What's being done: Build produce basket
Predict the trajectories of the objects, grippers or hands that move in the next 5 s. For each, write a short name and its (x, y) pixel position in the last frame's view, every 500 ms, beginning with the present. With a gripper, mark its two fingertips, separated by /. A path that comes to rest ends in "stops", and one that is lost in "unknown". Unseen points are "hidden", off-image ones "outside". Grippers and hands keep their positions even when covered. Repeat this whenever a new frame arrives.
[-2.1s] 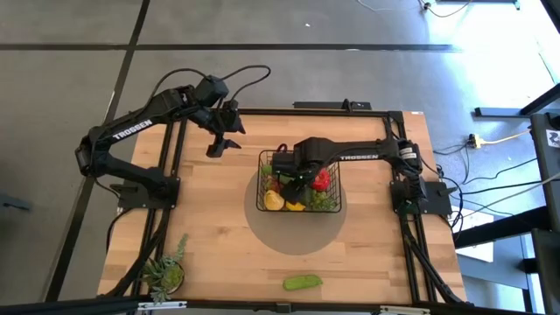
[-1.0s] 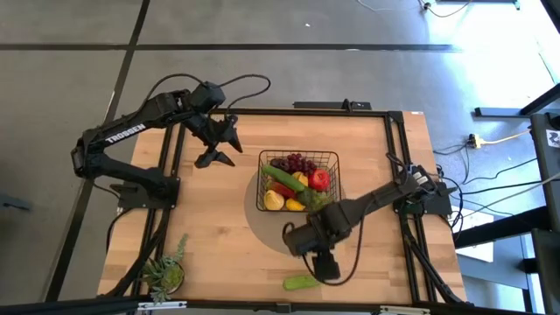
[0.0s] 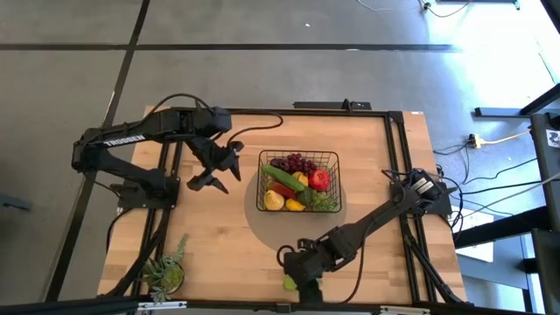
light green gourd: (303, 282) (303, 282) (303, 282) (300, 276) (299, 271) (298, 264) (287, 252) (279, 226) (276, 194) (277, 189) (277, 194)
robot's left gripper: (241, 180)/(230, 192) (240, 181)/(229, 193) (240, 181)/(229, 193) (240, 181)/(229, 193) (240, 181)/(229, 193) (241, 179)/(231, 191) (241, 179)/(231, 191) (236, 175)/(226, 188) (226, 162)/(218, 177) stops
robot's right gripper: (298, 290)/(297, 276) (306, 287)/(305, 274) (307, 288)/(305, 275) (303, 283)/(303, 270) (302, 273)/(303, 260) (304, 267)/(304, 259) (291, 265)/(292, 259) (286, 231)/(289, 225) (282, 196)/(286, 191) (280, 194)/(284, 188) (278, 198)/(285, 188)

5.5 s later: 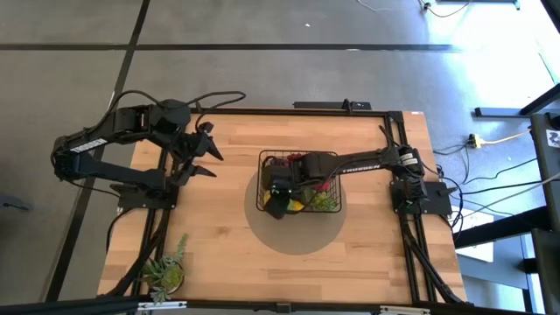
robot's left gripper: (223, 160)/(217, 175) (223, 160)/(218, 175) (223, 155)/(221, 169) (215, 146)/(215, 150) (178, 136)/(178, 136) (169, 142)/(169, 142) (180, 149)/(180, 149) (194, 151)/(194, 151) (215, 157)/(215, 157) (224, 170)/(224, 170) (224, 173)/(224, 173)
robot's right gripper: (275, 202)/(280, 195) (278, 184)/(278, 184) (298, 164)/(298, 164) (324, 139)/(324, 139) (374, 126)/(374, 126) (375, 143)/(375, 143) (380, 152)/(380, 152) (377, 156)/(377, 156) (364, 166)/(364, 166) (352, 178)/(352, 178) (352, 183)/(352, 183)

